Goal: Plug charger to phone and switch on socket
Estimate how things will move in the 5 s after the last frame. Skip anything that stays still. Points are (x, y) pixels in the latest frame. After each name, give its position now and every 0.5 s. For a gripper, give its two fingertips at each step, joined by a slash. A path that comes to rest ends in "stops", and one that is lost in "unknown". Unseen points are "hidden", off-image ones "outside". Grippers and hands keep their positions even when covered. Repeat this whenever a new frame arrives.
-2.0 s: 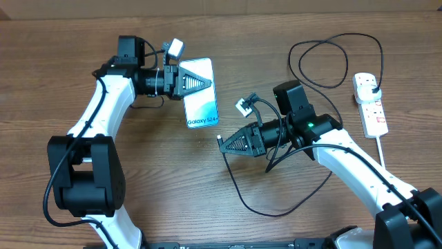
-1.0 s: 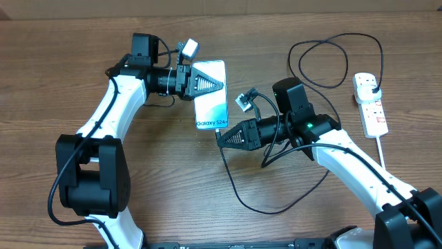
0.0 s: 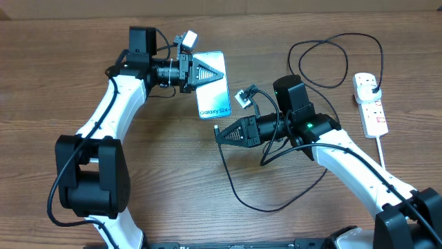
Galaxy S24+ smartphone: (211, 85) (208, 73) (214, 66) (206, 64) (212, 66) stops
black charger cable: (339, 123) (331, 119) (327, 116) stops
robot's left gripper: (221, 75)/(221, 74) (217, 60)/(217, 60) (225, 55)/(225, 54) (215, 51)/(215, 50) (223, 55)/(223, 55) stops
robot's right gripper: (218, 140)/(218, 140) (212, 128)/(212, 128) (218, 120)/(218, 120) stops

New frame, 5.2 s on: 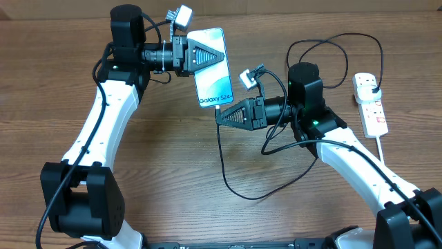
Galaxy S24+ smartphone: (211, 68) (211, 70) (214, 71) (215, 71) (204, 76) (162, 87) (142, 97) (130, 103) stops
robot's left gripper: (222, 57)/(222, 57) (222, 59)/(222, 59) (226, 61)/(226, 61) (227, 62)/(227, 62) (218, 61)/(218, 61) (161, 75)/(161, 75) (132, 91)/(132, 91) (131, 94)/(131, 93) stops
robot's right gripper: (218, 119)/(218, 119) (218, 120)/(218, 120) (219, 118)/(219, 118) (229, 113)/(229, 113) (234, 119)/(236, 121) (219, 148)/(234, 143) (195, 148)/(207, 139) (198, 160)/(206, 153) (219, 169)/(228, 162) (196, 156)/(205, 151) (219, 166)/(232, 158)

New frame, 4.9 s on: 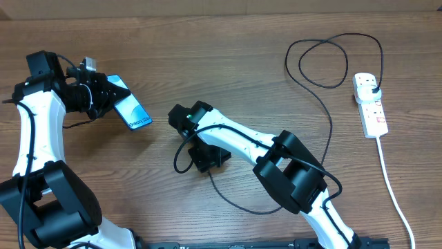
Galaxy S24+ smartphone: (128, 102) (128, 103) (128, 103) (128, 103) (131, 92) (161, 77) (181, 69) (185, 68) (184, 68) (184, 67) (189, 68)
robot's left gripper: (128, 94)/(128, 93) (128, 94)/(128, 93) (128, 94)/(128, 94) (128, 94)/(128, 94) (133, 82)/(133, 82) (166, 66)/(166, 66) (193, 55)/(193, 55) (195, 56)/(195, 56) (195, 56)/(195, 56) (195, 55)/(195, 55) (200, 57)/(200, 56)
robot's right gripper: (208, 169)/(221, 162) (236, 138)/(253, 133) (235, 127)/(248, 126) (239, 122)/(243, 122) (231, 127)/(231, 127) (211, 127)/(211, 127) (206, 125)/(206, 125) (204, 119)/(204, 119) stops

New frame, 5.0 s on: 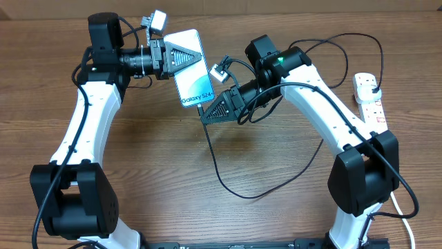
Galaxy S24+ smartphone: (189, 68) (187, 68) (187, 68) (186, 67) (185, 67) (183, 64) (182, 60) (184, 58) (184, 56) (183, 57) (195, 67)
robot's left gripper: (200, 57)/(200, 56) (199, 56)/(199, 56) (198, 57)/(198, 57) (198, 57)/(198, 56) (196, 56)/(197, 56) (190, 51)/(191, 51) (190, 49)/(190, 49) (192, 48)/(192, 48) (191, 45)/(192, 44) (190, 47)/(190, 46) (213, 62)/(213, 61)
robot's right gripper: (204, 121)/(204, 121) (203, 119)/(203, 119) (201, 118)/(201, 118) (201, 116)/(201, 116) (204, 112)/(204, 112) (201, 103)/(201, 103) (202, 96)/(202, 96) (204, 92)/(204, 92) (202, 88)/(202, 88) (199, 87)/(201, 89) (197, 82)/(203, 87)

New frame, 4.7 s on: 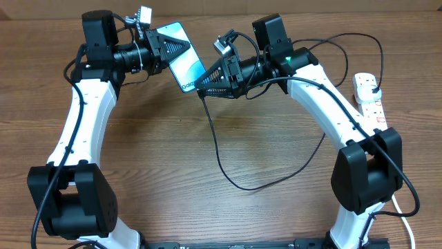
Galaxy S24+ smartphone: (182, 57) (204, 73) (165, 73) (141, 90) (135, 92) (127, 94) (128, 96) (135, 96) (161, 89) stops
black charger cable: (329, 111) (327, 113) (326, 115) (326, 115) (326, 115) (327, 115) (336, 115) (357, 110) stops
robot's left gripper: (190, 47)/(190, 47) (212, 61)/(212, 61) (161, 66)/(162, 65) (141, 81)/(142, 81) (130, 85)/(131, 84) (124, 86)/(124, 86) (125, 89)/(126, 89) (131, 88)/(131, 87) (165, 78)/(165, 77) stops
robot's right gripper: (198, 85)/(202, 91) (198, 86)/(205, 90) (190, 118)/(208, 114) (195, 163)/(212, 150) (219, 162)/(237, 150) (193, 158)/(213, 146) (233, 169)/(252, 156) (272, 151)/(304, 144) (267, 105)/(278, 105) (267, 112)/(274, 112) (266, 118)/(266, 118)

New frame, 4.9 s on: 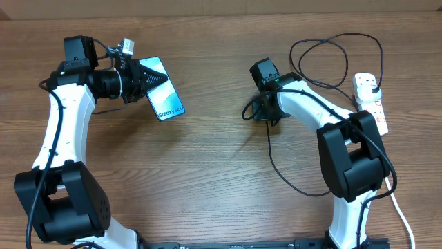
Galaxy S24+ smartphone: (162, 89) (166, 85) (170, 81) (175, 77) (175, 77) (176, 52) (221, 65) (220, 65) (220, 63) (218, 63) (222, 66)
black charger cable: (355, 108) (356, 109) (356, 111) (357, 112) (357, 112) (351, 113) (336, 110) stops
robot's left gripper: (165, 78)/(165, 78) (169, 63)/(169, 63) (183, 66)/(183, 65) (183, 66)/(183, 66) (183, 66)/(183, 66) (187, 40)/(187, 40) (231, 52)/(231, 52) (231, 55)/(231, 55) (229, 50)/(229, 50) (227, 51)/(227, 51) (232, 54)/(232, 54)
robot's right gripper: (267, 116)/(267, 116) (277, 127)/(277, 127) (267, 149)/(278, 148) (259, 138)/(266, 137) (264, 138)/(264, 138) (240, 140)/(240, 140) (231, 121)/(231, 121) (230, 116)/(230, 116) (235, 113)/(235, 113) stops

